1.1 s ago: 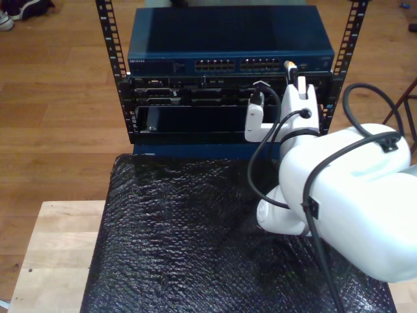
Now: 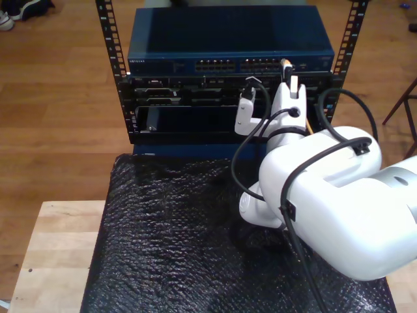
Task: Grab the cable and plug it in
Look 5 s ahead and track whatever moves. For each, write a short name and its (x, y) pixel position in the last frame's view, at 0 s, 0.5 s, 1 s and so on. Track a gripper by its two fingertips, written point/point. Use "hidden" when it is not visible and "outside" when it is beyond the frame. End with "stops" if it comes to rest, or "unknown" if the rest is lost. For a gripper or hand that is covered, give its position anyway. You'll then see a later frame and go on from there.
robot's right gripper: (289, 73)/(290, 70) (284, 75)/(285, 72) (281, 72)/(282, 68) (280, 74)/(281, 71) (280, 74)/(281, 70) (281, 73)/(282, 70) (282, 72)/(283, 68) (280, 73)/(281, 70) (279, 74)/(280, 71) (282, 73)/(283, 69) (282, 70)/(283, 66)

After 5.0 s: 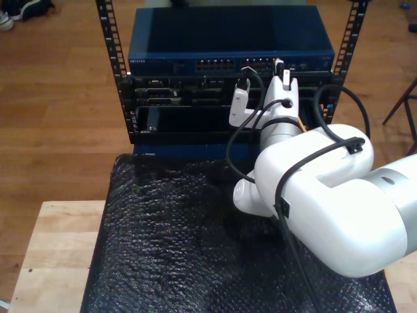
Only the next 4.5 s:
robot's right gripper: (282, 70)/(283, 66) (282, 72)/(283, 69) (284, 77)/(287, 66) (291, 100)/(294, 83) (308, 151)/(310, 121) (394, 182)/(382, 143) outside outside outside outside

